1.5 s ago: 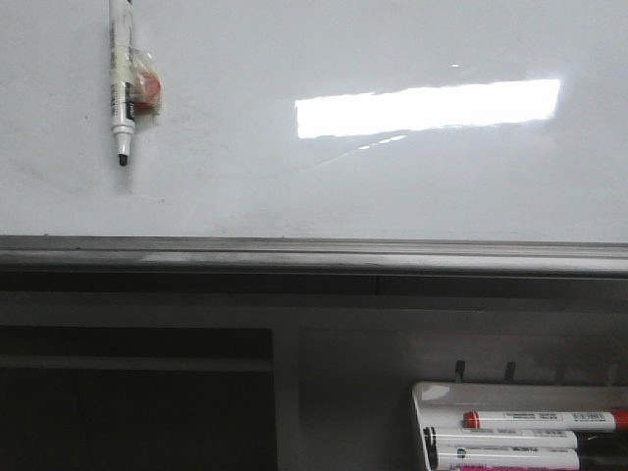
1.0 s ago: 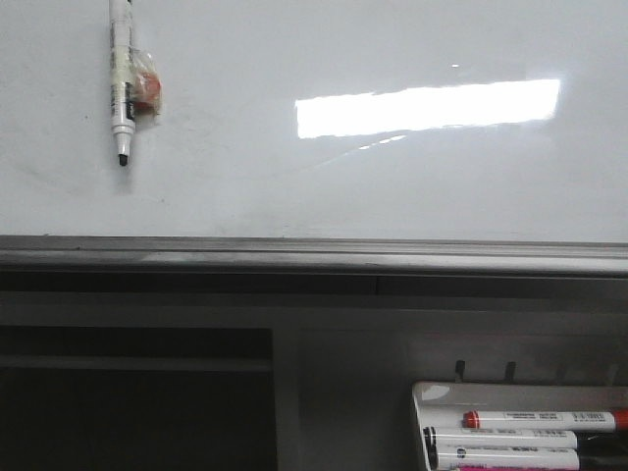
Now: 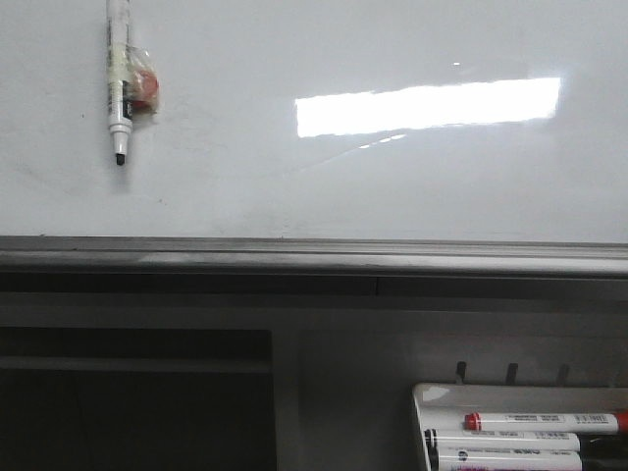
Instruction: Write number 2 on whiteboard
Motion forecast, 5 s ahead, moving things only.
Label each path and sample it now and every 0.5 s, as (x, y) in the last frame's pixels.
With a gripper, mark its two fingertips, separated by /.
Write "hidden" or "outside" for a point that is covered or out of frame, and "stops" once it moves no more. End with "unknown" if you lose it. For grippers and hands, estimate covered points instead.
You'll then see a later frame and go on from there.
black-tipped white marker with taped red magnet: (126, 77) (126, 77) (126, 77) (126, 77) hidden hidden hidden (136, 0) (163, 0) (326, 0) (378, 35)

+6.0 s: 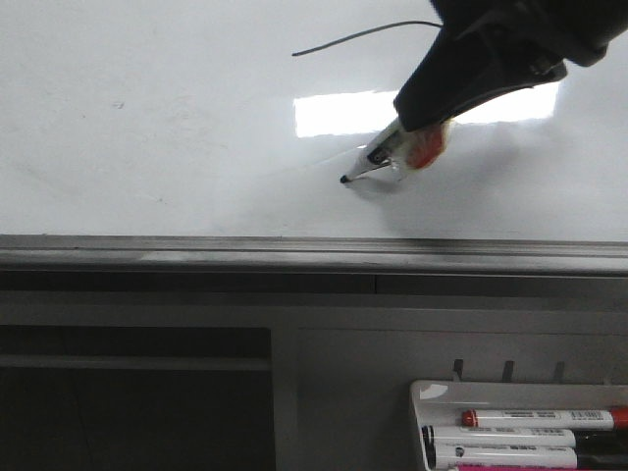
black-tipped white marker with taped red magnet: (422, 126) hidden hidden hidden hidden hidden hidden hidden hidden hidden (184, 48)

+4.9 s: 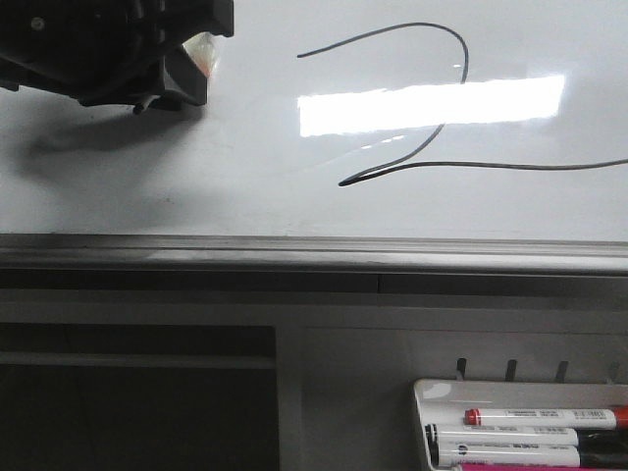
black-tipped white marker with taped red magnet: (182, 39) (192, 86) stops
left gripper: (203, 99)/(178, 105) (223, 96)/(178, 105) (244, 88)/(161, 105) outside outside outside outside outside outside outside outside

